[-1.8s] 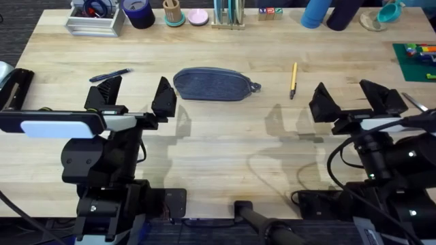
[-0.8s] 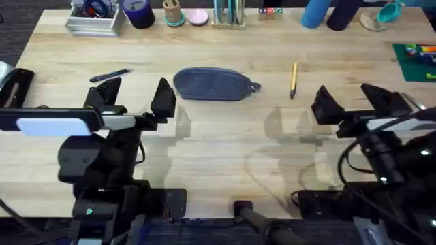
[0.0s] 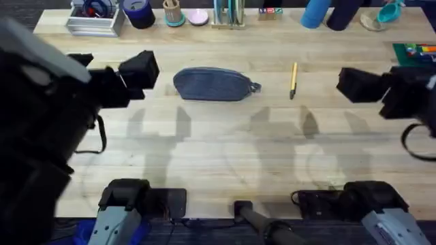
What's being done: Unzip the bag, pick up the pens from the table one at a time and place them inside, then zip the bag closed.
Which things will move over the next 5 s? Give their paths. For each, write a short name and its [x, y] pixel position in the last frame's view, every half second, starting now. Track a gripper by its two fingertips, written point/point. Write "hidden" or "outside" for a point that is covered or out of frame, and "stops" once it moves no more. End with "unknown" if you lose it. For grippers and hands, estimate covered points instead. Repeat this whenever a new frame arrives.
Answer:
robot's left gripper: [92, 55]/[140, 51] [100, 44]/[146, 41] [123, 54]/[162, 51] [125, 53]/[164, 52] [136, 44]/[169, 57] [155, 38]/[174, 59] [173, 49]/[183, 70] [181, 66]/[188, 83] [185, 72]/[185, 72] stops
robot's right gripper: [347, 68]/[393, 67] [345, 64]/[390, 64] [327, 60]/[366, 61] [327, 60]/[366, 61] [327, 60]/[366, 61] [327, 60]/[366, 61] [327, 60]/[366, 61] [327, 53]/[366, 54] stops

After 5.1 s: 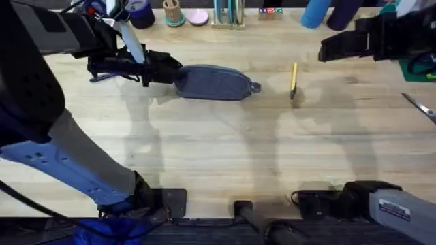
robot's right gripper: [323, 55]/[360, 52] [309, 65]/[341, 47] [295, 76]/[316, 52] [285, 80]/[301, 55] [281, 77]/[296, 54] [273, 77]/[286, 55] [265, 81]/[276, 62] [256, 88]/[265, 71] [250, 92]/[257, 75] [253, 84]/[253, 83] [254, 84]/[254, 84]

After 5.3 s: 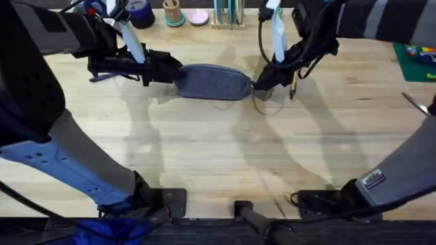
robot's right gripper: [254, 86]/[254, 86] [257, 78]/[257, 78] [252, 75]/[252, 75] [238, 73]/[238, 73] [223, 67]/[223, 67] [205, 65]/[205, 65] [189, 63]/[189, 63] [181, 63]/[181, 63] [181, 64]/[181, 64] [170, 75]/[184, 55] [172, 71]/[186, 51]

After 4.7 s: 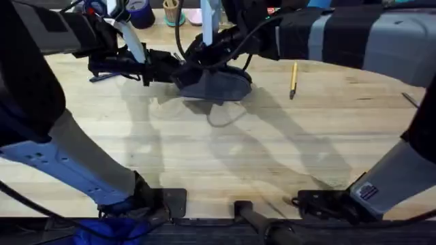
robot's left gripper: [187, 69]/[187, 69] [185, 64]/[188, 73] [182, 60]/[189, 79] [169, 47]/[178, 61] [155, 33]/[170, 40] [143, 30]/[167, 39] [134, 61]/[167, 72] [132, 67]/[166, 80] stops
robot's right gripper: [170, 75]/[184, 55] [175, 61]/[190, 40] [187, 55]/[203, 37] [208, 40]/[229, 23] [229, 25]/[253, 8] [229, 26]/[253, 9] [234, 46]/[256, 29] [247, 59]/[254, 51] [250, 55]/[250, 55] [250, 52]/[250, 52] [246, 56]/[246, 56]

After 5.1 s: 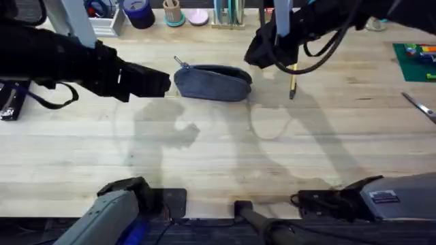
robot's right gripper: [245, 57]/[245, 57] [239, 64]/[239, 64] [236, 70]/[236, 70] [234, 77]/[234, 77] [233, 78]/[233, 78] [231, 81]/[231, 81] [229, 93]/[232, 70] [228, 94]/[232, 70] [227, 87]/[232, 64] [228, 70]/[236, 43] [240, 54]/[257, 26]

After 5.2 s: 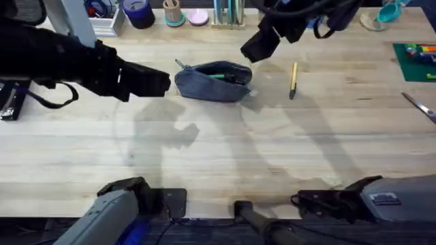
yellow pen with black tip: [294, 80] [294, 80] [294, 80] [294, 80] [294, 80] [294, 80] [293, 80] [292, 80] [296, 68] [303, 49] [307, 37]
robot's right gripper: [244, 49]/[264, 20] [275, 40]/[312, 25] [308, 41]/[350, 46] [309, 42]/[350, 49] [296, 59]/[331, 65] [290, 67]/[321, 72] [281, 75]/[307, 80] [293, 76]/[293, 76] [293, 76]/[293, 76] [299, 54]/[300, 54] [310, 20]/[310, 20]

